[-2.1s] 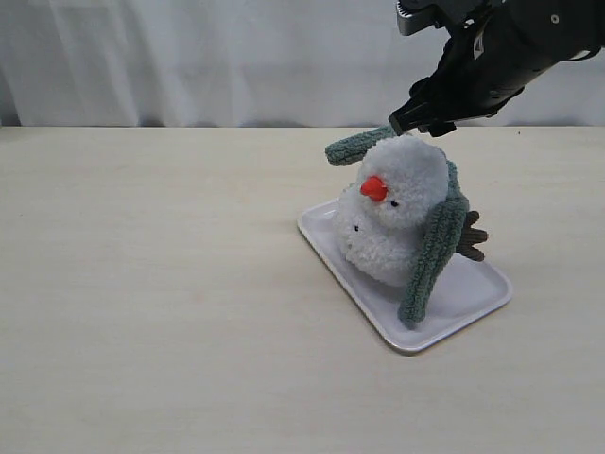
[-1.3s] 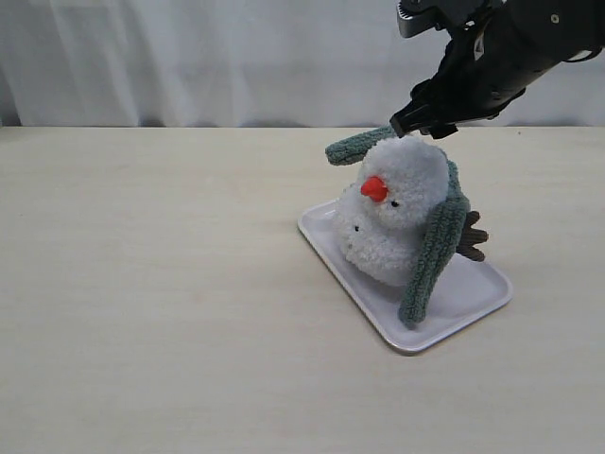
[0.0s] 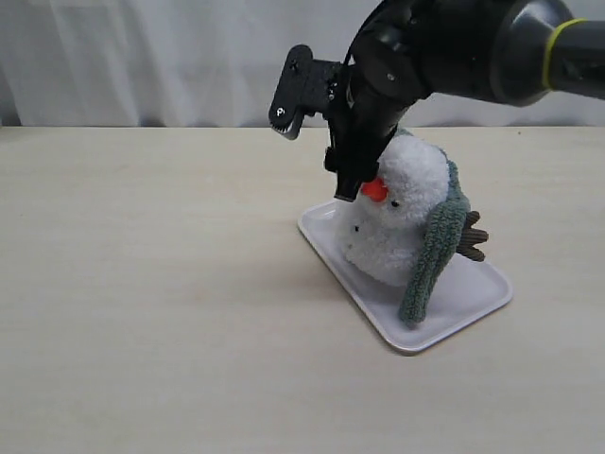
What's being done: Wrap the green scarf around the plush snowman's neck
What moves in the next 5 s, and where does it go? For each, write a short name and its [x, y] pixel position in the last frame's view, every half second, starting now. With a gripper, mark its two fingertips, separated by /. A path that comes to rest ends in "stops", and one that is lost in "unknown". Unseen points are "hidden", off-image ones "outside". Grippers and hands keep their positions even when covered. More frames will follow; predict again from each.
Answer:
green knitted scarf: [416, 222] [416, 225] [415, 227] [411, 230] [409, 232] [406, 234] [405, 236] [401, 238] [399, 238] stops
robot's right gripper: [343, 173]/[356, 123] [343, 174]/[348, 126] [350, 165]/[351, 141] [317, 152]/[317, 148] [313, 123]/[313, 119] [293, 175]/[294, 171] [301, 227]/[301, 223] [305, 236]/[314, 195] [295, 170]/[329, 121] [431, 130]/[489, 118] [436, 187]/[472, 185]

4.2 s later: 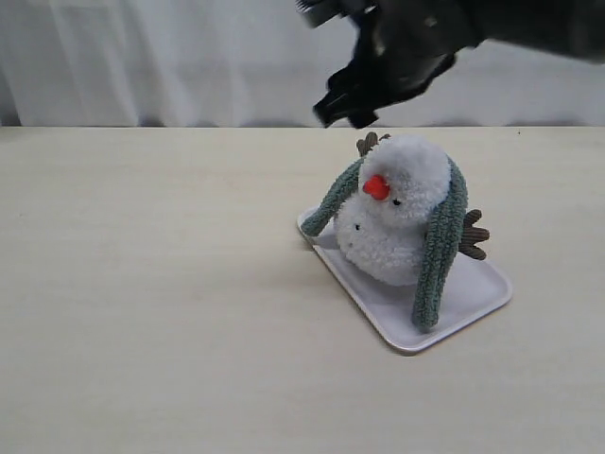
green knitted scarf: [399, 238] [397, 240] [398, 240] [400, 240] [401, 240] [402, 239] [402, 239] [398, 240] [388, 235] [384, 228] [387, 236]
robot's right gripper: [349, 114]/[402, 78] [445, 165]/[498, 161] [442, 192]/[460, 191] [440, 206]/[451, 205] [448, 150]/[489, 146] [475, 237]/[519, 232] [445, 305]/[500, 292] [417, 306]/[462, 294] [387, 287]/[391, 286] [369, 307]/[395, 299] [346, 342]/[394, 313]

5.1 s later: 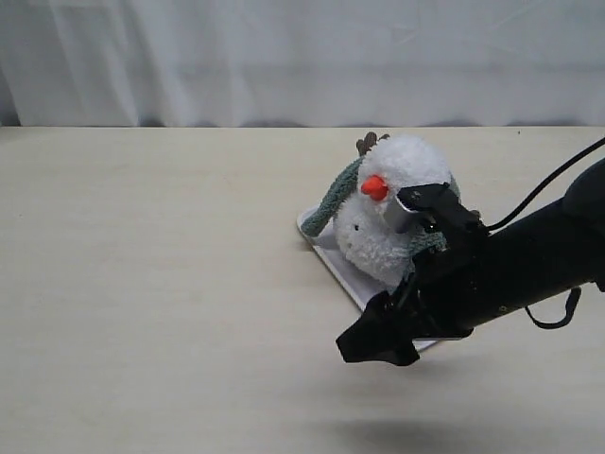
green knitted scarf: [389, 240] [394, 242] [394, 242] [394, 242] [393, 243] [390, 244] [392, 242] [392, 242] [361, 222] [341, 203] [336, 200]
white plush snowman: [398, 211] [398, 211] [398, 211] [398, 211] [396, 211] [392, 213] [395, 212] [396, 212] [363, 200] [338, 190] [334, 183]
white rectangular tray: [405, 267] [405, 267] [405, 267] [405, 267] [405, 267] [405, 267] [405, 267] [405, 267] [374, 247] [346, 230] [338, 226]
robot's right gripper: [342, 351]/[388, 323] [298, 255]/[334, 219] [425, 144]/[478, 144] [489, 168]/[510, 171] [453, 156]/[456, 156] [417, 175]/[420, 175] [415, 138]/[429, 140] [385, 167]/[430, 143] [385, 182]/[405, 158] [348, 181]/[348, 149] [341, 178]/[350, 125]

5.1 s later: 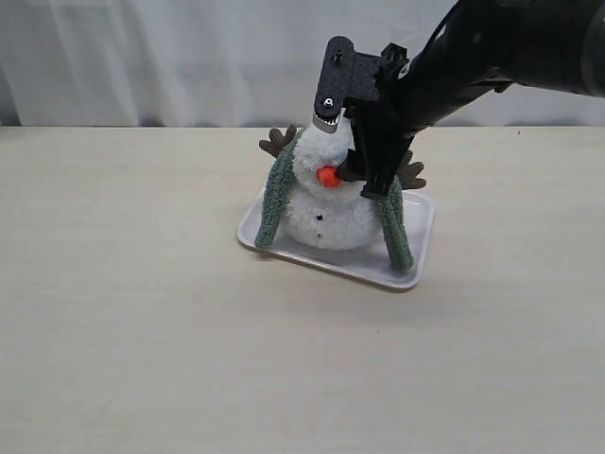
robot's right gripper: [341, 178]/[350, 123] [344, 85]/[376, 41] outside outside outside [398, 65]/[402, 64] [318, 74]/[321, 74] [300, 148]/[302, 148] [301, 119]/[305, 118] [286, 182]/[289, 182] [244, 193]/[247, 191]

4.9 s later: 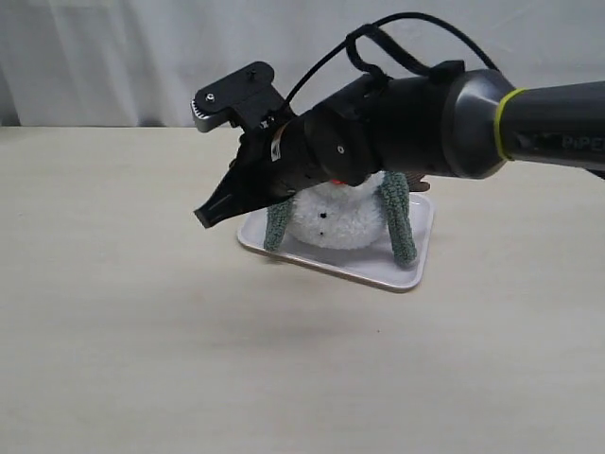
green knitted scarf: [340, 202] [340, 202] [340, 202] [341, 202] [342, 199] [343, 198] [346, 202] [350, 206] stops
robot's right gripper: [239, 187]/[242, 185] [260, 245]/[294, 227] [252, 264]/[293, 252] [251, 251]/[291, 244] [262, 240]/[289, 238] [282, 243]/[285, 242] [310, 268]/[314, 266] [320, 285]/[323, 283] [313, 269]/[338, 252] [397, 249]/[436, 230] [376, 238]/[411, 219]

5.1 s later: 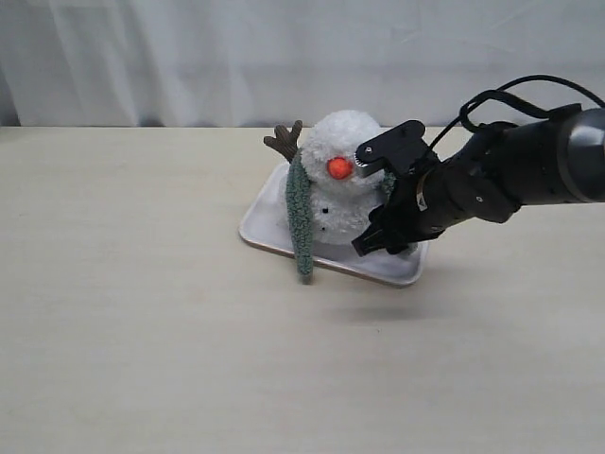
green knitted scarf: [351, 207] [351, 207] [347, 207] [339, 214] [336, 215] [336, 219] stops
robot's right gripper: [377, 236]/[411, 216] [385, 251]/[410, 234] [397, 232]/[400, 230] [366, 264]/[370, 264] [346, 272]/[349, 271] [348, 280]/[351, 279] [331, 292]/[357, 286] [326, 252]/[356, 242] [357, 137]/[393, 125] [423, 38]/[429, 36] outside

